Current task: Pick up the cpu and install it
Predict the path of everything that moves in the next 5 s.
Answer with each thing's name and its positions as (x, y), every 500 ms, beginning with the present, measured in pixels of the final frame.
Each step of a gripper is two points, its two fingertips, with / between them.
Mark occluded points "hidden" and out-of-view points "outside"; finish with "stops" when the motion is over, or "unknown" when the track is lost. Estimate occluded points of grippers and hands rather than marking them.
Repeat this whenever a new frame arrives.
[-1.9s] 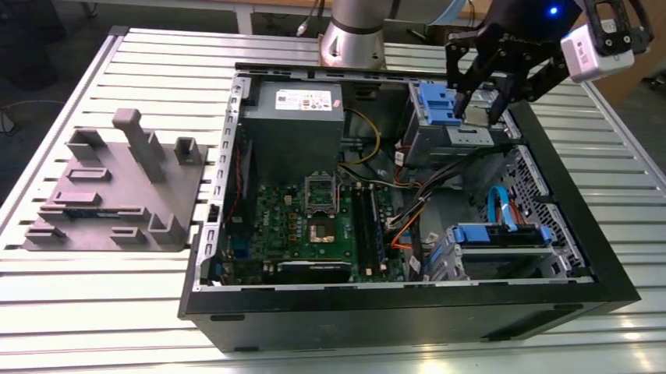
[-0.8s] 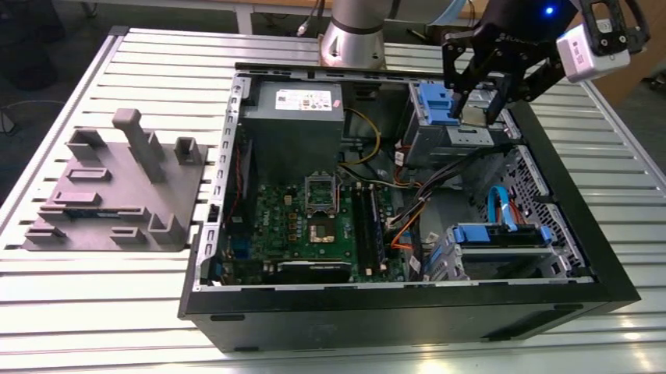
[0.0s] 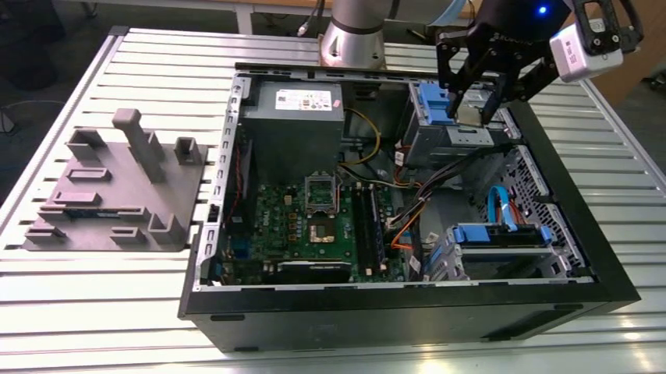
silver CPU chip: (468, 116) (460, 116) (456, 116) (453, 116) (444, 116) (438, 115) (438, 115) (437, 116) (434, 116) (431, 117) (428, 118)
gripper: (485, 118)/(454, 113) (478, 118)/(448, 113) (472, 118)/(442, 113) (468, 118)/(438, 113) (455, 117)/(425, 113) (454, 117)/(424, 113) (454, 117)/(423, 113) (454, 117)/(423, 113) (448, 117)/(417, 113) (448, 118)/(417, 114) (446, 122)/(415, 118)

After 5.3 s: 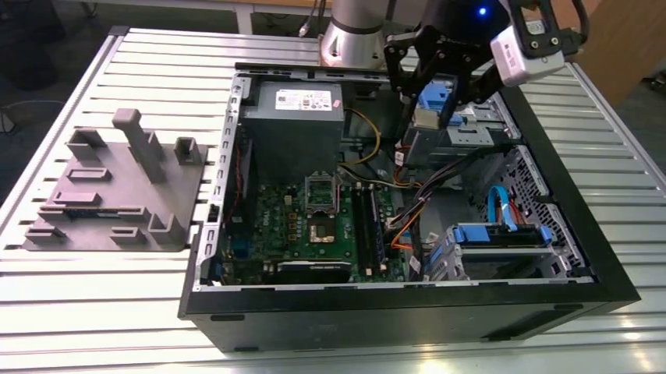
silver CPU chip: (426, 118) (418, 119) (411, 119) (403, 120) (398, 123) (395, 126) (394, 126) stops
gripper: (442, 122)/(411, 118) (441, 121)/(410, 119) (426, 121)/(396, 119) (418, 122)/(387, 120) (416, 127)/(385, 125) (410, 129)/(380, 127) stops

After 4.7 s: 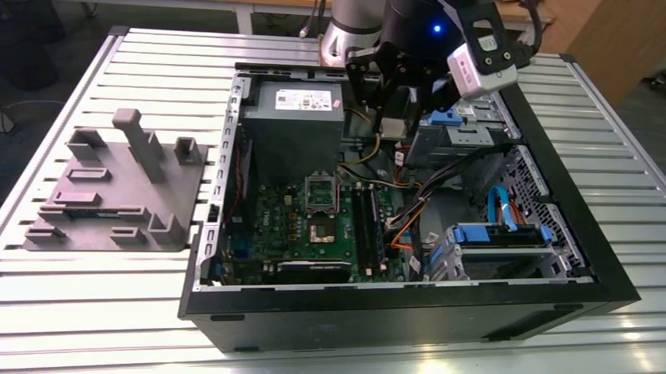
silver CPU chip: (392, 129) (391, 132) (390, 136) (388, 139) (388, 140) (388, 140) (388, 140) (385, 144) (383, 150) (374, 155) (364, 157)
gripper: (409, 131)/(379, 129) (408, 134)/(377, 132) (405, 139)/(375, 137) (405, 141)/(374, 140) (405, 142)/(374, 141) (405, 142)/(374, 141) (404, 142)/(374, 142) (401, 147)/(371, 146) (398, 153)/(368, 153) (388, 158)/(359, 157) (379, 160)/(350, 160)

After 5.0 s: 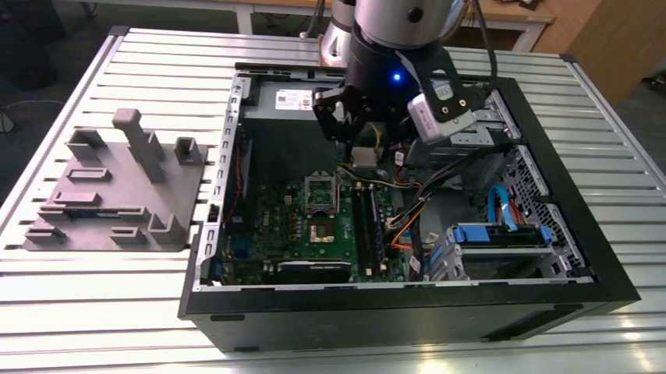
silver CPU chip: (364, 157) (358, 162) (345, 168) (340, 171) (340, 173) (340, 174) stops
gripper: (379, 160)/(350, 160) (375, 166)/(346, 166) (360, 171)/(331, 171) (355, 179)/(327, 179) stops

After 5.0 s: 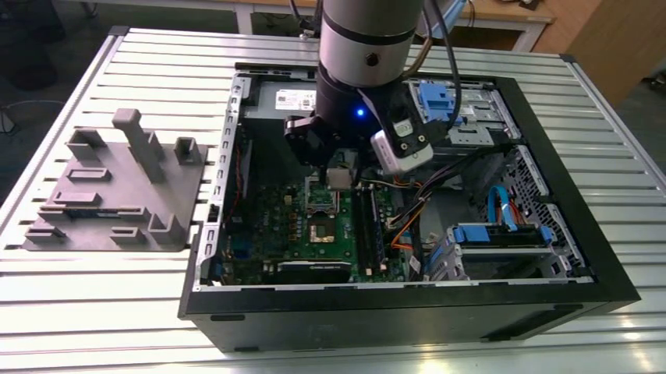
silver CPU chip: (338, 179) (338, 181) (338, 182) (337, 184) (337, 186) (337, 190) (335, 194) (332, 198) (330, 203) (329, 208) (328, 211)
gripper: (355, 182)/(327, 182) (354, 186)/(326, 186) (353, 189)/(326, 189) (353, 189)/(326, 189) (353, 189)/(326, 189) (353, 192)/(326, 192) (351, 197)/(324, 197) (347, 200)/(320, 201) (346, 205)/(319, 206) (345, 211)/(319, 212) (343, 214)/(317, 215)

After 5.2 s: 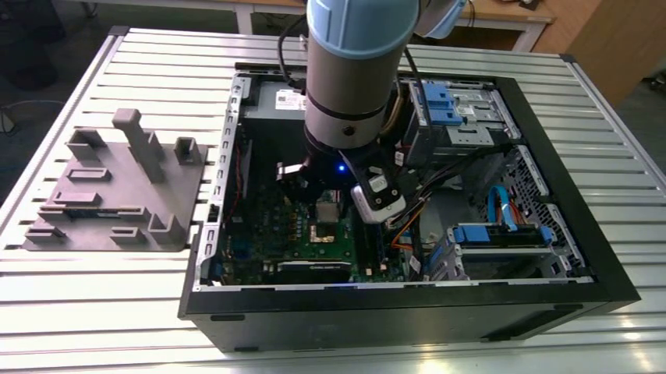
silver CPU chip: (327, 212) (327, 212) (327, 213) (327, 213) (326, 217) (325, 221) (325, 222) stops
gripper: (343, 214)/(317, 215) (343, 215)/(317, 215) (343, 215)/(317, 215) (343, 215)/(317, 215) (342, 220)/(317, 220) (341, 224)/(316, 224) (340, 225)/(315, 225) stops

